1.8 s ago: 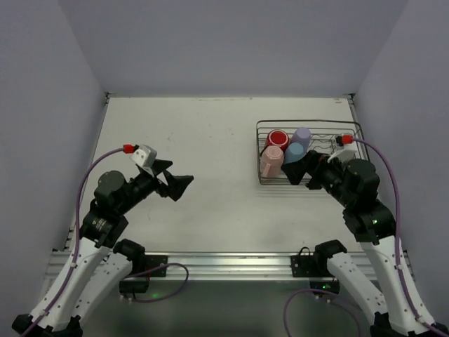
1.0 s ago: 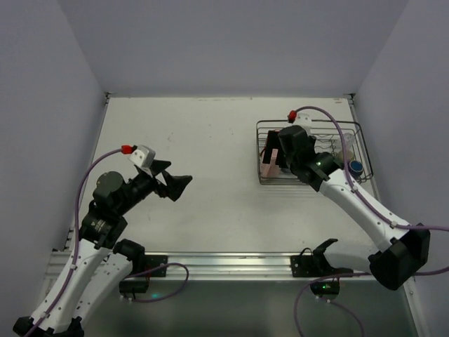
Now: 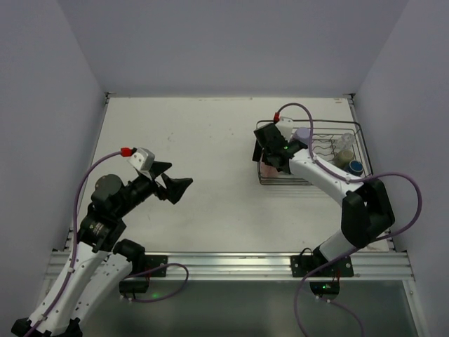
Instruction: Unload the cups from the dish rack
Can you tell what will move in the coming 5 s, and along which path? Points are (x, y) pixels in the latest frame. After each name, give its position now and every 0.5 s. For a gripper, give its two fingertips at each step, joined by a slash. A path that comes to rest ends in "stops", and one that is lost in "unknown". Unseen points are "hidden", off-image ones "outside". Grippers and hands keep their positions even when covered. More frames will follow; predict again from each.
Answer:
pink mug: (272, 161) (272, 161) (272, 159) (266, 158) (250, 160) (240, 163) (231, 162) (215, 158) (169, 150) (149, 152) (147, 152)
robot's left gripper: (172, 164)/(192, 178) (173, 165)/(192, 179) (175, 165)/(194, 177) (194, 164)/(206, 173) (222, 171)/(226, 176) (234, 167)/(236, 172) (234, 166)/(235, 166) (219, 163)/(220, 164) (167, 149)/(169, 148) (156, 149)/(158, 149) (144, 149)/(161, 148)
robot's right gripper: (262, 155)/(285, 160) (263, 155)/(285, 160) (266, 154)/(287, 160) (267, 146)/(288, 152) (251, 153)/(263, 157) (242, 160)/(250, 163) (239, 160)/(245, 164) (243, 162)/(252, 165) (254, 167)/(272, 167) (258, 174)/(278, 172) (258, 176)/(278, 174)

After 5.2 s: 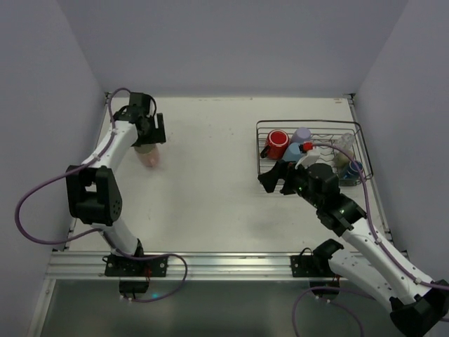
light blue cup: (293, 157) (293, 157) (293, 157) (293, 157) (294, 155) (282, 150) (247, 165) (229, 168) (222, 154) hidden (180, 149)
robot's left gripper: (141, 144)/(161, 142) (163, 131)/(182, 135) (182, 174)/(196, 185) (183, 176)/(197, 185) (185, 176)/(198, 186) (200, 171)/(207, 178) (224, 177)/(228, 182) (228, 173)/(228, 173) (214, 144)/(215, 144) (188, 151)/(189, 151) (186, 154)/(187, 154)
robot's right gripper: (259, 176)/(280, 174) (281, 154)/(306, 159) (283, 151)/(304, 154) (287, 151)/(307, 153) (290, 147)/(307, 149) (278, 145)/(292, 147) (243, 163)/(249, 161) (238, 166)/(241, 165) (242, 169)/(254, 168) (248, 177)/(265, 176) (249, 178)/(266, 176)

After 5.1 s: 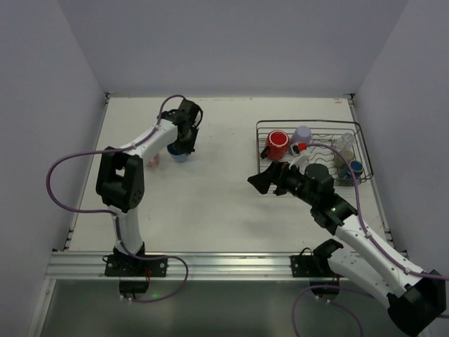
lavender cup: (300, 140) (300, 140) (300, 140) (300, 140) (300, 140) (305, 135) (270, 152) (243, 166) (230, 158) (209, 138) hidden
robot's left gripper: (186, 153)/(187, 154) (177, 148)/(192, 151) (184, 135)/(203, 141) (181, 173)/(198, 184) (182, 173)/(198, 184) (186, 172)/(201, 184) (208, 165)/(216, 174) (228, 168)/(232, 173) (234, 170)/(234, 171) (202, 140)/(202, 140) (180, 131)/(181, 131)
robot's right gripper: (249, 178)/(266, 176) (252, 175)/(269, 174) (285, 149)/(298, 153) (295, 128)/(314, 136) (294, 133)/(311, 138) (302, 129)/(319, 135) (275, 148)/(285, 150) (251, 163)/(253, 162) (245, 165)/(247, 164) (248, 172)/(257, 170) (249, 179)/(263, 175)

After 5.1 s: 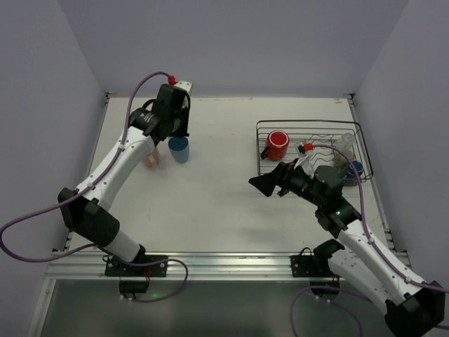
red mug with black handle: (276, 145) (276, 145) (276, 145) (276, 145) (276, 145) (276, 145) (276, 145) (276, 145) (277, 141) (269, 147) (249, 170)
robot's left gripper: (182, 130)/(183, 130) (184, 138)/(185, 138) (185, 142)/(185, 143) (182, 143)/(186, 144) (178, 137)/(191, 139) (176, 138)/(193, 143) (178, 166)/(194, 176) (180, 168)/(196, 178) (183, 169)/(198, 178) (206, 164)/(214, 171) (231, 169)/(236, 174)
robot's right gripper: (250, 179)/(263, 175) (252, 181)/(265, 176) (252, 181)/(266, 176) (252, 181)/(266, 176) (252, 179)/(267, 176) (266, 159)/(289, 162) (270, 134)/(294, 140) (267, 139)/(290, 143) (270, 142)/(291, 146) (263, 145)/(279, 147) (251, 166)/(255, 163)

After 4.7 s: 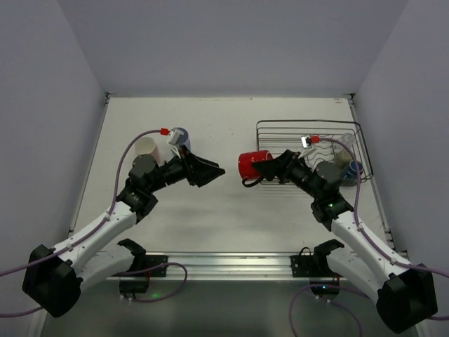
red mug with black handle: (255, 166) (244, 174) (242, 170) (230, 150) (221, 142) (213, 144) (207, 143) hidden (207, 143) stops
robot's left gripper: (218, 165)/(224, 170) (239, 170)/(241, 174) (242, 172)/(242, 173) (228, 142)/(228, 142) (230, 143)/(231, 143) (218, 148)/(219, 149) (211, 136)/(226, 142) (212, 138)/(227, 149) (179, 176)/(196, 187) stops
robot's right gripper: (253, 163)/(263, 163) (245, 172)/(248, 169) (245, 172)/(246, 168) (248, 170)/(257, 169) (262, 169)/(278, 167) (270, 174)/(289, 173) (292, 167)/(308, 171) (302, 160)/(320, 167) (298, 160)/(314, 165) (296, 163)/(313, 168) (297, 169)/(310, 172)

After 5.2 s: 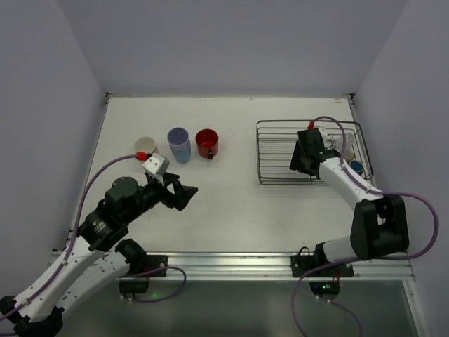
small clear glass: (305, 171) (263, 164) (251, 170) (236, 176) (223, 175) (185, 171) hidden (168, 187) (168, 187) hidden (168, 187)
robot's left gripper: (179, 176)/(197, 187) (196, 178)/(209, 189) (220, 178)/(226, 186) (228, 177)/(230, 181) (221, 176)/(221, 176) (186, 177)/(186, 177) (176, 185)/(176, 185) (170, 184)/(180, 185) (174, 159)/(191, 161) (180, 180)/(193, 193) (180, 186)/(193, 202)
robot's right gripper: (297, 166)/(311, 170) (283, 149)/(294, 152) (249, 173)/(251, 172) (234, 181)/(234, 181) (228, 185)/(229, 184) (236, 182)/(244, 178) (243, 185)/(256, 180) (244, 189)/(258, 184) (256, 176)/(268, 175) (313, 149)/(325, 156) (349, 150)/(365, 164)

